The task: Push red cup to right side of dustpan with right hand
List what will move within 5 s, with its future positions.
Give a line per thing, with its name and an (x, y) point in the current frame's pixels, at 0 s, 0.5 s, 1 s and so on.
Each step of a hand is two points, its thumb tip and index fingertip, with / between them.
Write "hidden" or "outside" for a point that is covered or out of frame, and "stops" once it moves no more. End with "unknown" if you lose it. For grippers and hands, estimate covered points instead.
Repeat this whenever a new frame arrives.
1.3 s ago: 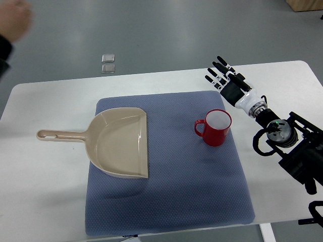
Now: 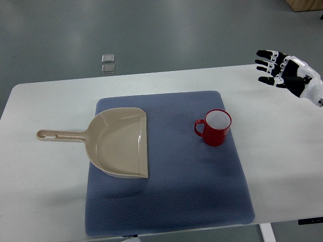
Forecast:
red cup: (216, 128) (216, 128) (215, 128) (215, 128) (212, 129) (201, 132) (185, 134) (175, 137) (171, 141) (166, 145) (162, 145)
right robot hand: (259, 79)/(257, 53) (243, 130)/(236, 102) (229, 135)/(222, 107) (217, 138)/(210, 110) (207, 140)/(200, 111) (192, 141)/(187, 113) (177, 142)/(173, 113) (167, 145)/(164, 115) (161, 150)/(159, 119) (155, 154)/(153, 122) (151, 153)/(149, 121)

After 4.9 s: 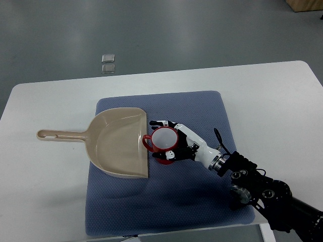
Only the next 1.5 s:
right robot hand: (152, 155)/(150, 123) (151, 144)/(149, 111) (173, 115)/(169, 86) (204, 84)/(195, 60)

